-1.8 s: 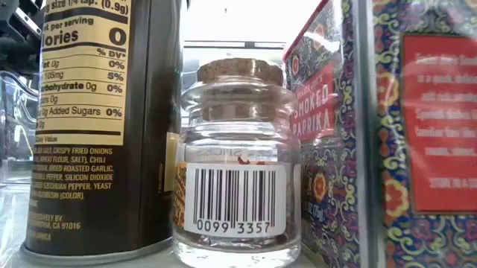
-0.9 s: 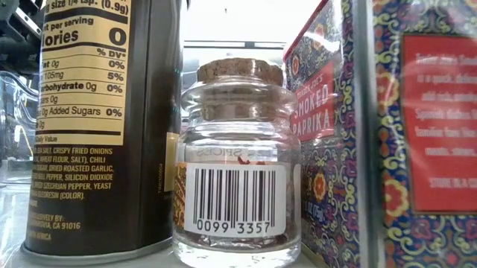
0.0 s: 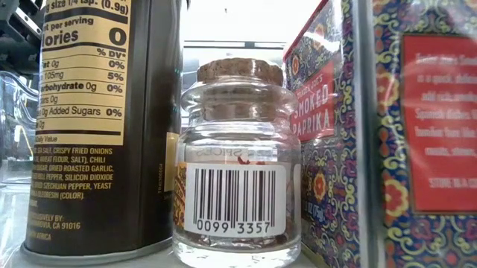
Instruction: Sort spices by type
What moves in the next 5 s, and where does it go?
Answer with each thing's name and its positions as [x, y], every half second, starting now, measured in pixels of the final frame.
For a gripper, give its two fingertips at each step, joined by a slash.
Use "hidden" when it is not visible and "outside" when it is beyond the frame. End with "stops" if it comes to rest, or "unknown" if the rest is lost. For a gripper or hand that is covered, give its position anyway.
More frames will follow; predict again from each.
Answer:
robot's right gripper: [374, 76]/[374, 76] [374, 76]/[374, 76] [374, 76]/[374, 76] outside [378, 40]/[385, 48] [381, 111]/[405, 109] [384, 123]/[409, 122] [385, 139]/[407, 136] [386, 152]/[406, 148] [400, 148]/[414, 146] [390, 68]/[401, 80]

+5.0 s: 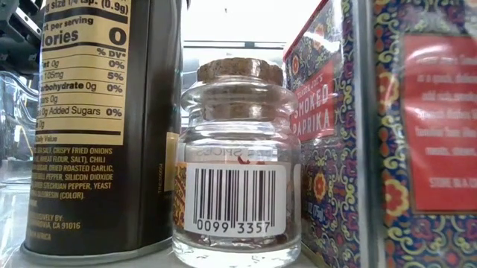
robot's right gripper: [390, 68]/[401, 80] [395, 38]/[381, 62] [393, 129]/[378, 130] [388, 133]/[368, 132] [396, 57]/[378, 75] outside outside outside outside outside outside

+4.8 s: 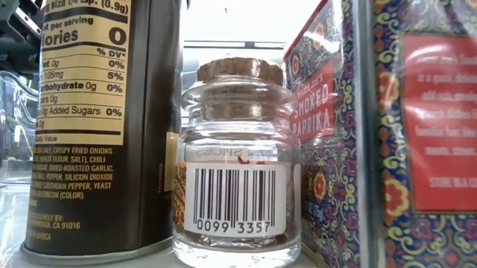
robot's right gripper: outside outside/[446, 6] [394, 52]/[399, 71] [392, 91]/[378, 104] [418, 69]/[413, 90] [414, 76]/[423, 88] [456, 97]/[463, 103] [463, 111]/[469, 117] [454, 100]/[458, 111] [465, 108]/[465, 117] [463, 110]/[463, 119]

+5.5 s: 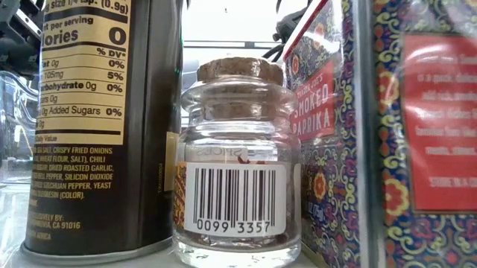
robot's right gripper: [463, 110]/[464, 119] [461, 113]/[460, 122] [421, 60]/[424, 91] outside/[432, 23] [472, 55]/[470, 57] [456, 41]/[456, 41] [445, 91]/[445, 91] [438, 106]/[438, 106] [430, 109]/[430, 109] [419, 97]/[419, 97] [406, 62]/[406, 62]

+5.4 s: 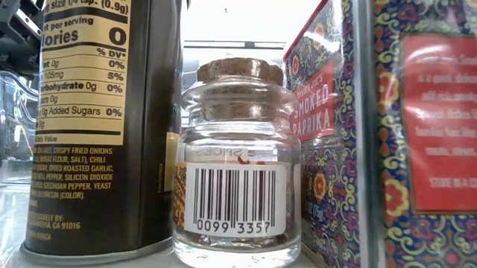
robot's right gripper: [400, 91]/[400, 91] [348, 115]/[354, 116] [337, 137]/[358, 136] [336, 138]/[357, 140] [338, 153]/[360, 153] [340, 153]/[355, 154] [321, 114]/[334, 118] [317, 48]/[325, 66] [337, 86]/[339, 98] [339, 127]/[339, 130] [341, 130]/[341, 132]

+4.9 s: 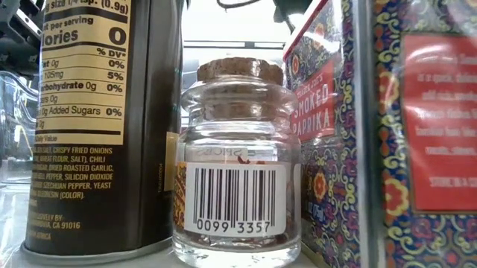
robot's left gripper: [112, 60]/[112, 60] [112, 60]/[112, 60] [112, 60]/[112, 60] [112, 60]/[112, 60] [117, 41]/[117, 41] [117, 22]/[117, 22] [149, 38]/[157, 33] [135, 110]/[148, 110] [132, 128]/[145, 127] [137, 120]/[150, 120] [133, 121]/[151, 120]
robot's right gripper: [339, 130]/[339, 132] [364, 109]/[358, 117] [349, 91]/[343, 100] [274, 79]/[277, 85] [245, 61]/[245, 62] [244, 60]/[244, 60] [242, 55]/[242, 55] stops

